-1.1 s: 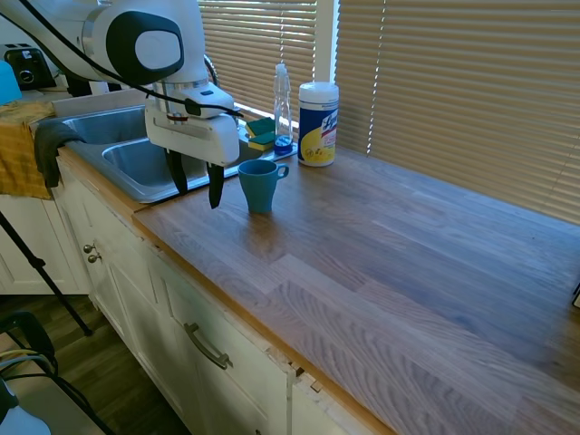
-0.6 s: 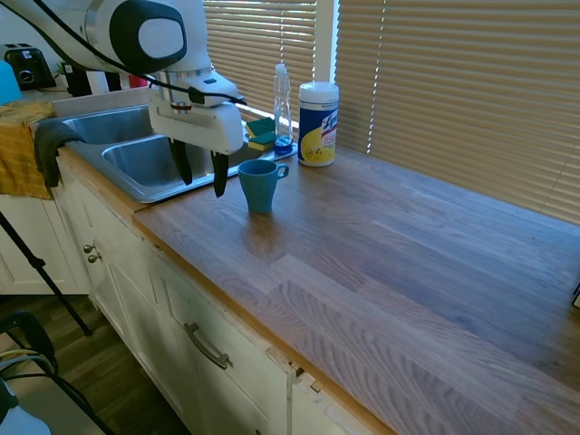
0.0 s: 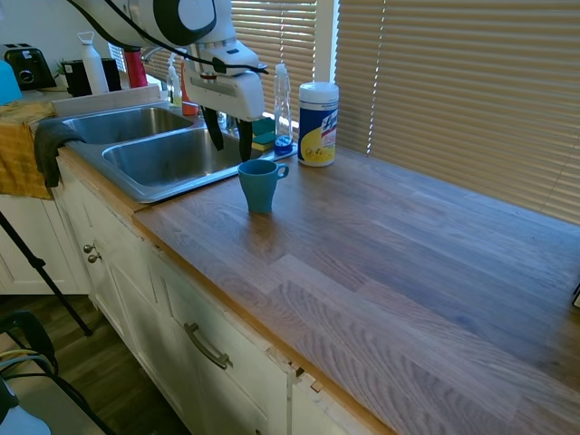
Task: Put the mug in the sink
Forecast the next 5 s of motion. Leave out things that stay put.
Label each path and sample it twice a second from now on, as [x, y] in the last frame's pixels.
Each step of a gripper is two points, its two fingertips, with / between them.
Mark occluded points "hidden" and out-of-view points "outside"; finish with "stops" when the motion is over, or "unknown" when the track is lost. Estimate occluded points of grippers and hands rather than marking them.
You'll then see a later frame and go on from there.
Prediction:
teal mug: [260, 186] [260, 186] [259, 185] [254, 180] [238, 158] [221, 135] [205, 116] [183, 118] [195, 152] [203, 166] hidden
gripper: [248, 159]/[224, 148] [259, 181]/[237, 171] [257, 191]/[237, 180] [251, 188]/[239, 182] [245, 187]/[242, 185] [233, 174]/[232, 174] [205, 126]/[205, 126] [178, 118]/[178, 118] [196, 161]/[196, 161] [204, 190]/[204, 190] [205, 201]/[205, 200]

